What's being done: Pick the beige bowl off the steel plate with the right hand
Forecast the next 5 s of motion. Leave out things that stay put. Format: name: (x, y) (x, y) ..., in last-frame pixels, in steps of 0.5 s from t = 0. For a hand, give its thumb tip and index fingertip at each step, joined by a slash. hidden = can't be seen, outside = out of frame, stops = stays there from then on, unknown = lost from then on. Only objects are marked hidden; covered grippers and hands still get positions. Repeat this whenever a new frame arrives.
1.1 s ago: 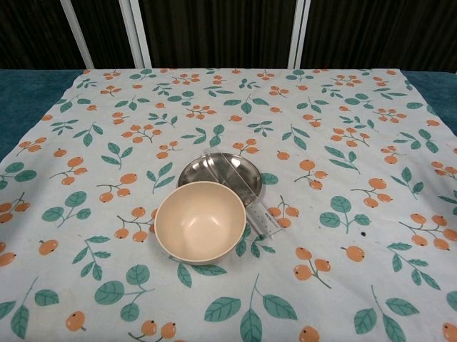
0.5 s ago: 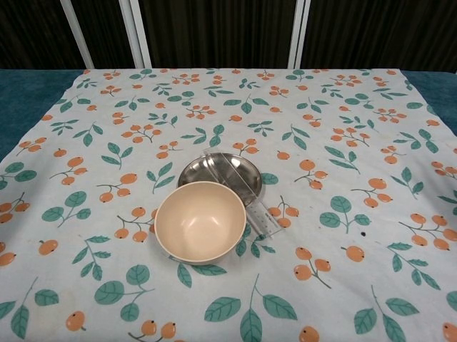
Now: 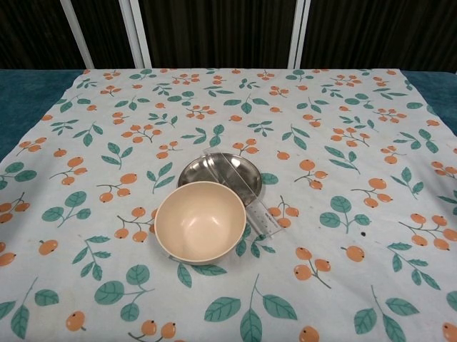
beige bowl: (201, 223) (201, 223) (201, 223) (201, 223) (201, 223) (201, 223) (201, 223) (197, 231) (208, 209) (263, 129) (328, 77)
silver and black robot hand: outside outside (372, 238)/(309, 154) (308, 255)/(238, 172) (261, 258)/(186, 179) (235, 261)/(160, 184) (229, 264)/(159, 191) (219, 267)/(163, 206) (228, 244)/(176, 181) (274, 158)/(236, 99) (336, 101)/(301, 50)

